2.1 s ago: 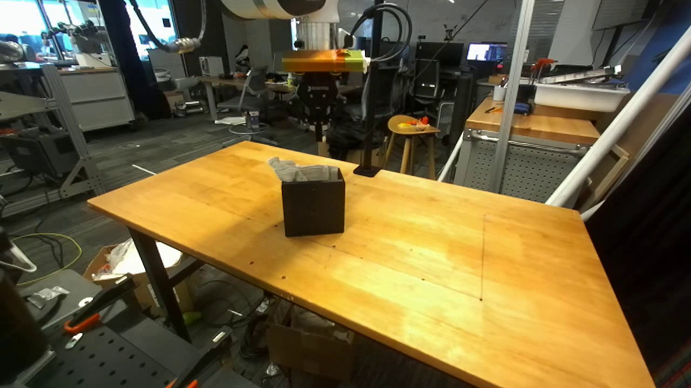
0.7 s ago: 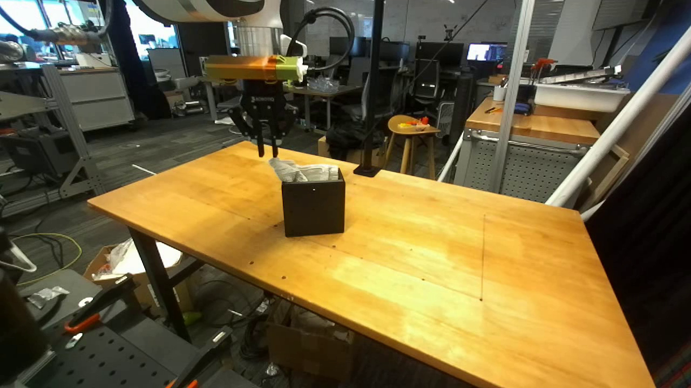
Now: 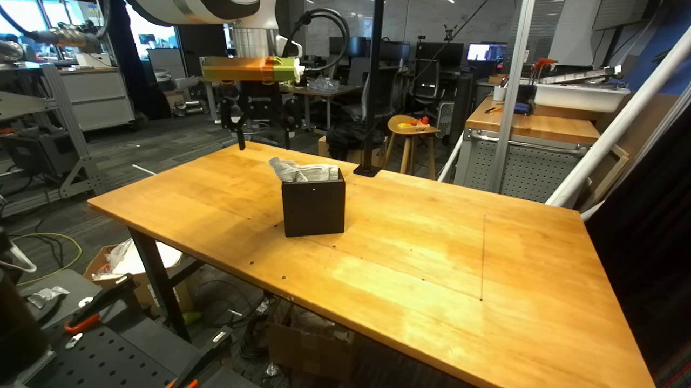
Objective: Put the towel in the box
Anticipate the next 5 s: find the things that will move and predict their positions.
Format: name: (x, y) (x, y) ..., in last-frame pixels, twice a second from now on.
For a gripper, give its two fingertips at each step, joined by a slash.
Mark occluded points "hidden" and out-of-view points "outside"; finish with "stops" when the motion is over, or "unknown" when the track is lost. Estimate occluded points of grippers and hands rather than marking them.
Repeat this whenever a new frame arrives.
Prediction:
gripper: (287, 148)/(246, 149) (292, 148)/(251, 151) (304, 151)/(265, 154) (315, 160)/(276, 162) (313, 166)/(279, 166) (299, 173)/(288, 173) (295, 173)/(292, 173) (296, 173)/(293, 173) (302, 175)/(299, 175) (311, 184)/(308, 184) (315, 197)/(312, 197)

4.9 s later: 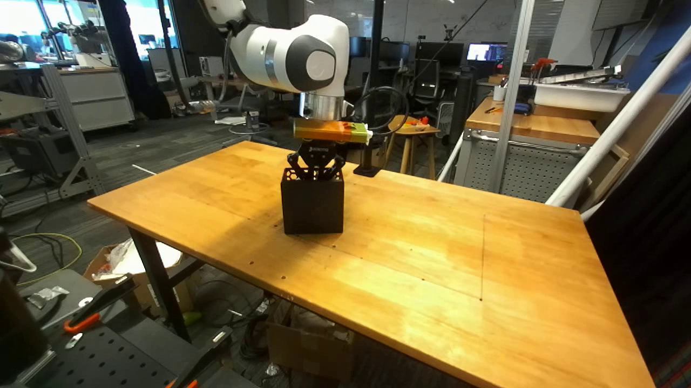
black perforated box: (312, 202) (314, 200) (314, 200) (318, 199) (320, 198) (320, 198) (321, 197) stops
gripper: (315, 195)/(312, 195) (311, 201)/(308, 200) (311, 201)/(306, 200) (333, 186)/(307, 184) (335, 171)/(315, 171) (321, 171)/(320, 171) (324, 171)/(323, 171) (332, 174)/(332, 174) stops

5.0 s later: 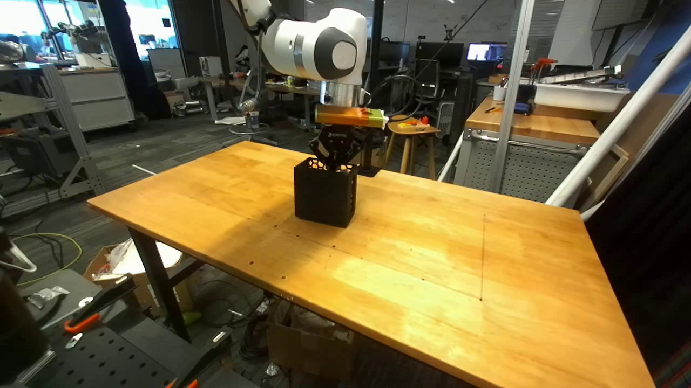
gripper: (333, 179)/(332, 179) (330, 166)/(330, 166) (338, 156)/(337, 156) (339, 167)/(338, 168) (347, 173)/(346, 173) (352, 169)/(352, 169) (351, 177)/(350, 177) (350, 182)/(349, 182) (354, 176)/(354, 176) (368, 144)/(366, 145) (372, 134)/(361, 136)

